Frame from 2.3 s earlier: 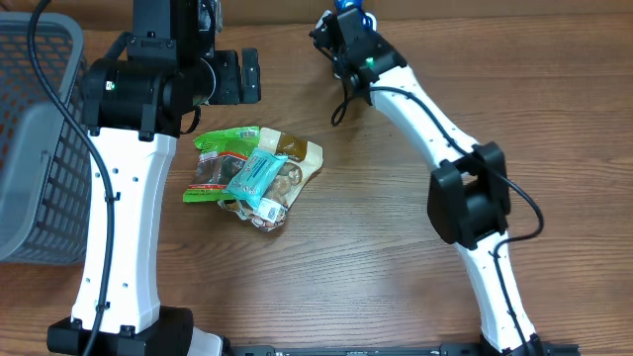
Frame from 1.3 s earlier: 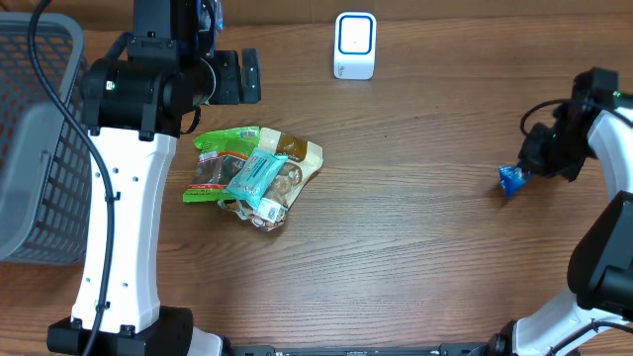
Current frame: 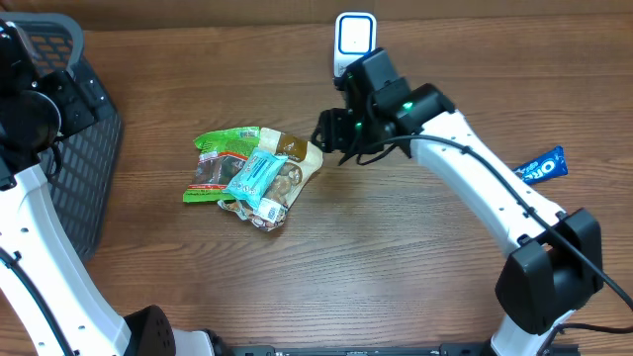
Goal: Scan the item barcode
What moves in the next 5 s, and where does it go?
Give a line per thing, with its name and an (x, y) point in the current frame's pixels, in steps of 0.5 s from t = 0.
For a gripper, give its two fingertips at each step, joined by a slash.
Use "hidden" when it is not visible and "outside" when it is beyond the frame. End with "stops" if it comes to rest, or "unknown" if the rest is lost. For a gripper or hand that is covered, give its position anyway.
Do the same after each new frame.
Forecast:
light teal packet: (255, 177) (252, 180) (259, 178) (306, 159) hidden (377, 180) (364, 197) (364, 197) (377, 193) (394, 192) (400, 197)
beige and brown snack pouch: (275, 179) (270, 184) (270, 187) (290, 183) stops
right gripper: (318, 148)/(314, 135) (278, 170)/(276, 158) (259, 186)/(259, 175) (312, 165)/(314, 157) (380, 138)/(386, 132) (359, 176)/(365, 168) (336, 182)/(347, 167) (357, 163)/(377, 164) (376, 169)/(389, 171) (400, 165)/(409, 164) (402, 168)/(418, 164)

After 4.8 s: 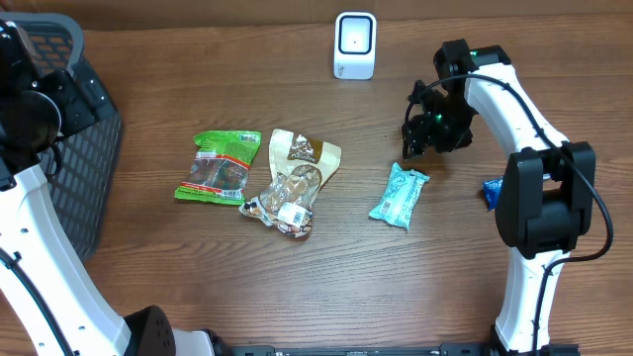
light teal packet: (400, 197) (400, 197) (390, 180) (386, 143) (407, 90) (397, 64) (377, 24) (363, 12) (358, 13) (355, 18) (356, 26)
right gripper: (405, 156)/(419, 152) (397, 186)/(416, 182) (402, 170)/(410, 165) (404, 132)/(406, 127) (432, 83)/(433, 78) (418, 69)/(420, 61) (382, 26)/(389, 22) (362, 12)/(369, 9) (356, 11)/(363, 8) (355, 16)/(362, 13) (358, 22)/(365, 20)

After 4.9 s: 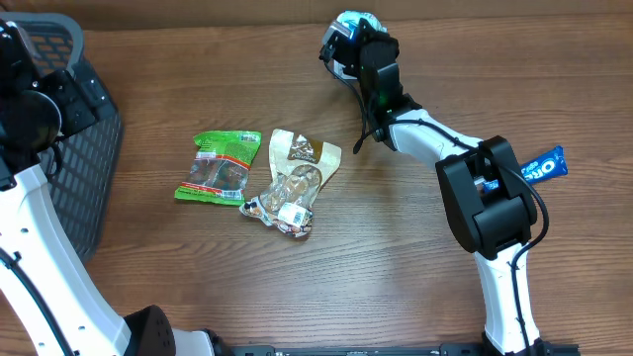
light teal packet: (356, 27) (356, 21) (367, 9) (442, 47) (499, 106) (515, 146) stops
beige and brown snack pouch: (292, 183) (292, 183) (292, 183) (292, 183) (292, 183) (292, 183) (292, 183) (292, 183) (306, 167) (331, 139) (375, 92)
right gripper: (359, 23)/(366, 21) (355, 20)/(362, 18) (360, 10)/(368, 8) (447, 49)/(452, 42) (522, 110)/(522, 96) (517, 148)/(510, 129) (383, 142)/(363, 126) (318, 168)/(315, 153) (312, 164)/(315, 152) (344, 142)/(348, 133) (388, 105)/(390, 98)

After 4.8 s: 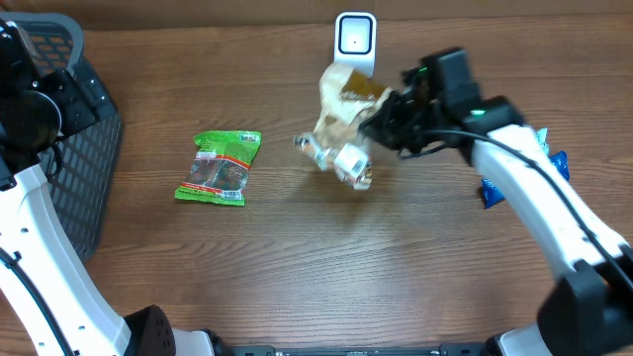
beige and brown snack pouch: (344, 125) (379, 80) (372, 88) (386, 75) (367, 18) (317, 115) (341, 152) (338, 144) (329, 148) (330, 150) (359, 140)
right gripper: (361, 130)/(365, 123) (392, 92)/(393, 85) (382, 95)/(385, 88) (388, 89)/(394, 84) (374, 25)/(383, 23) (316, 115)/(327, 115) (313, 156)/(329, 152) (334, 160)/(335, 141) (341, 169)/(343, 156) (355, 168)/(359, 159) (388, 137)/(391, 130)

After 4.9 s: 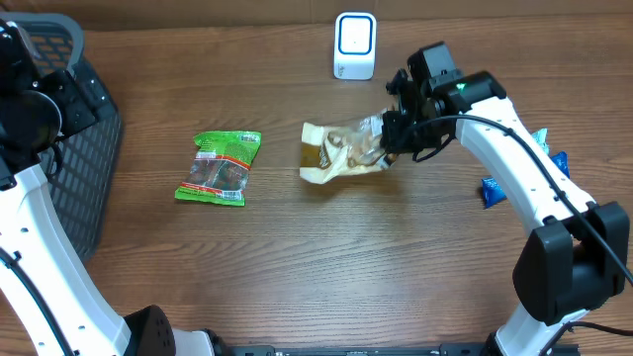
blue Oreo packet: (525, 178) (525, 178) (525, 178) (525, 178) (525, 178) (525, 178) (525, 178) (525, 178) (525, 180) (532, 186) (568, 211)
beige and brown snack pouch: (348, 148) (427, 84) (435, 20) (395, 35) (389, 35) (426, 75) (464, 114) (491, 148) (479, 158) (488, 165) (562, 176)
right gripper: (382, 147)/(384, 139) (429, 69)/(437, 66) (436, 12)/(444, 9) (384, 25)/(392, 22) (376, 26)/(384, 23) (442, 57)/(446, 53) (508, 89)/(509, 84) (543, 119)/(540, 113) (455, 140)/(447, 134) (425, 167)/(412, 162) (507, 179)/(497, 164)

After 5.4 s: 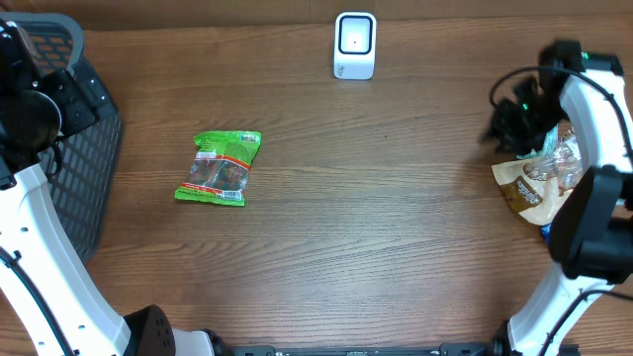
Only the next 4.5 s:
green snack bag: (219, 168) (219, 168) (219, 168) (219, 168) (219, 168) (277, 170) (335, 171) stops
right gripper: (497, 150)/(484, 137) (328, 100)/(306, 88) (210, 194)/(201, 175) (218, 175)/(212, 157) (234, 182)/(235, 158) (290, 168)/(291, 153) (345, 154)/(347, 147) (329, 161)/(325, 150) (313, 168)/(303, 152) (325, 166)/(313, 150)

